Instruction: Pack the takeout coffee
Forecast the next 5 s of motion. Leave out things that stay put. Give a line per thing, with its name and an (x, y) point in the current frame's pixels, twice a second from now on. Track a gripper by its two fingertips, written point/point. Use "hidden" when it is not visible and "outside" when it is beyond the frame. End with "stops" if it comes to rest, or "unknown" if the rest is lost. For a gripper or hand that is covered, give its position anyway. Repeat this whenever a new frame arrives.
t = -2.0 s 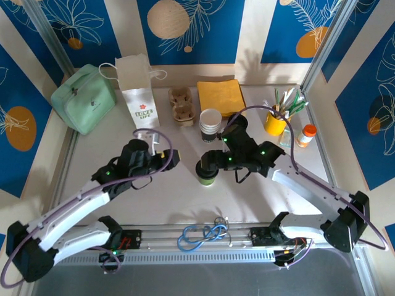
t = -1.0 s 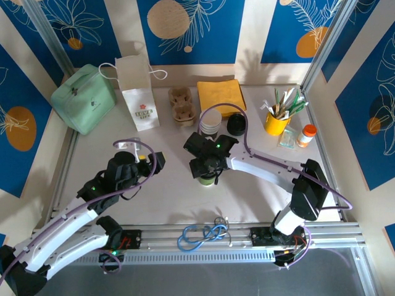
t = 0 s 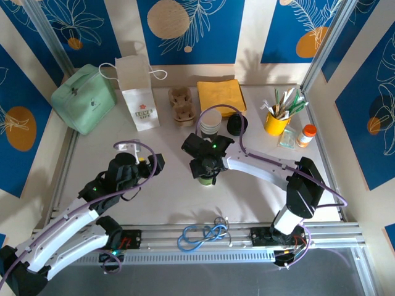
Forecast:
green coffee cup with black lid: (207, 173) (213, 169) (234, 161) (257, 151) (273, 144) (276, 145) stops
robot's left gripper: (143, 159)/(160, 155) (143, 159)/(159, 155) (142, 159)/(159, 156) (143, 159)/(160, 156) (143, 160)/(160, 157) (143, 160)/(160, 157) (143, 160)/(160, 157) (144, 160)/(161, 157) (143, 160)/(160, 156) (144, 159)/(161, 156) (155, 149)/(172, 145)
robot's right gripper: (200, 171)/(217, 165) (203, 168)/(219, 163) (231, 158)/(248, 157) (256, 147)/(272, 150) (271, 138)/(287, 143) (274, 139)/(289, 144) (274, 138)/(292, 145) (275, 138)/(293, 145) (278, 132)/(297, 140) (261, 122)/(277, 130) (226, 142)/(240, 143)

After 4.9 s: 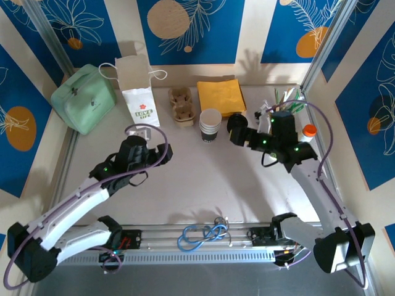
robot's left gripper: (151, 151)/(168, 148) (167, 133)/(184, 129) (169, 118)/(182, 113) (170, 120)/(180, 117) (171, 117)/(179, 114) (172, 117)/(180, 113) stops
robot's right gripper: (232, 135)/(246, 138) (222, 157)/(237, 156) (224, 151)/(239, 151) stops

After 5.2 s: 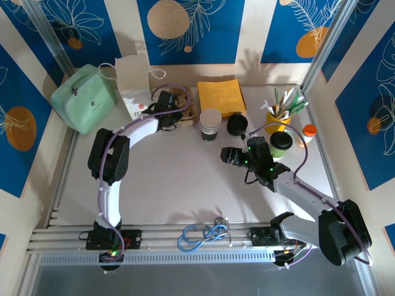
brown pulp cup carrier: (184, 102) (184, 101) (181, 86) (175, 103) (182, 136) (186, 151) (189, 154) (191, 154) (191, 154) (192, 153) (195, 155)
robot's left gripper: (175, 117)/(178, 115) (176, 113)/(177, 112) (172, 100)/(173, 99) (158, 116)/(160, 115) (161, 151)/(163, 151) (166, 161)/(168, 161) (167, 163)/(169, 163) stops
robot's right gripper: (225, 151)/(240, 152) (225, 151)/(240, 152) (225, 151)/(240, 152) (224, 149)/(240, 149) (201, 144)/(216, 136) (189, 159)/(205, 146) (186, 161)/(200, 148) (186, 160)/(197, 150) (187, 158)/(199, 149) (188, 158)/(200, 149) (190, 159)/(199, 153)

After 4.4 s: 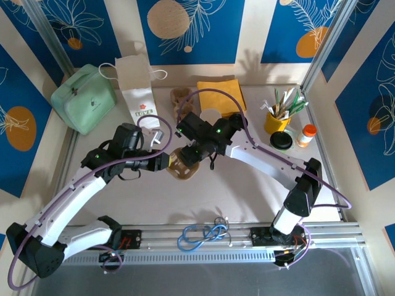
brown pulp cup carrier: (192, 153) (194, 155) (197, 157) (202, 161) (205, 164) (209, 167) (211, 168) (213, 168) (214, 168) (217, 168) (220, 167)
white paper bag with handles: (138, 92) (138, 92) (138, 92) (138, 92) (138, 92) (138, 92) (138, 97) (138, 104) (138, 111) (139, 127) (145, 141)
robot's left gripper: (169, 161)/(171, 161) (170, 161)/(171, 161) (166, 160)/(173, 160) (128, 118)/(141, 115) (106, 91)/(119, 85) (113, 78)/(123, 74) (116, 83)/(123, 81) (119, 84)/(121, 84) (119, 98)/(119, 98) (128, 127)/(128, 127) (140, 145)/(140, 145)
robot's right gripper: (188, 158)/(199, 149) (190, 159)/(199, 152) (194, 161)/(201, 155) (201, 165)/(208, 160) (207, 171)/(215, 165) (208, 171)/(215, 166) (208, 171)/(215, 166) (209, 171)/(216, 166) (212, 171)/(219, 166) (216, 172)/(223, 166) (217, 170)/(225, 165)

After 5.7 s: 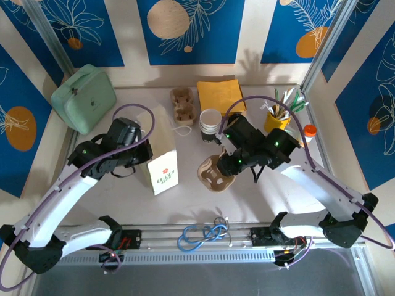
brown pulp cup carrier: (225, 161) (234, 152) (236, 148) (228, 128) (209, 118) (195, 123) (193, 140) (193, 154) (193, 161) stops
white paper bag with handles: (157, 150) (180, 157) (187, 156) (191, 155) (191, 155) (191, 155) (191, 156) (192, 167) (193, 172) stops
robot's left gripper: (150, 151)/(150, 151) (163, 151)/(163, 151) (172, 153)/(173, 153) (169, 152)/(177, 150) (152, 149)/(161, 147) (144, 151)/(153, 150) (142, 152)/(152, 150) (143, 153)/(153, 151) (144, 153)/(155, 151) (153, 153)/(164, 152) (162, 155)/(171, 156)
robot's right gripper: (223, 167)/(231, 161) (232, 158)/(240, 152) (233, 154)/(242, 149) (226, 134)/(234, 127) (207, 123)/(213, 114) (194, 128)/(197, 117) (193, 146)/(195, 135) (192, 160)/(195, 149) (193, 167)/(196, 157) stops

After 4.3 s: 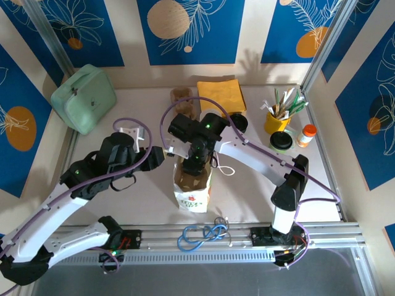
brown pulp cup carrier: (194, 164) (194, 163) (195, 162) (196, 163) (196, 165) (197, 166) (197, 166) (196, 168) (196, 169) (196, 172) (195, 174)
robot's left gripper: (152, 153)/(163, 152) (156, 153)/(167, 153) (171, 159)/(179, 161) (172, 161)/(177, 162) (172, 159)/(173, 159) (173, 157)/(174, 158) (172, 156)/(173, 156) stops
robot's right gripper: (192, 170)/(195, 160) (193, 171)/(197, 162) (192, 168)/(196, 159) (194, 169)/(197, 160) (194, 172)/(198, 163) (196, 172)/(199, 164) (197, 173)/(200, 164) (197, 175)/(200, 167) (197, 176)/(201, 168) (197, 178)/(201, 170) (196, 179)/(200, 171)

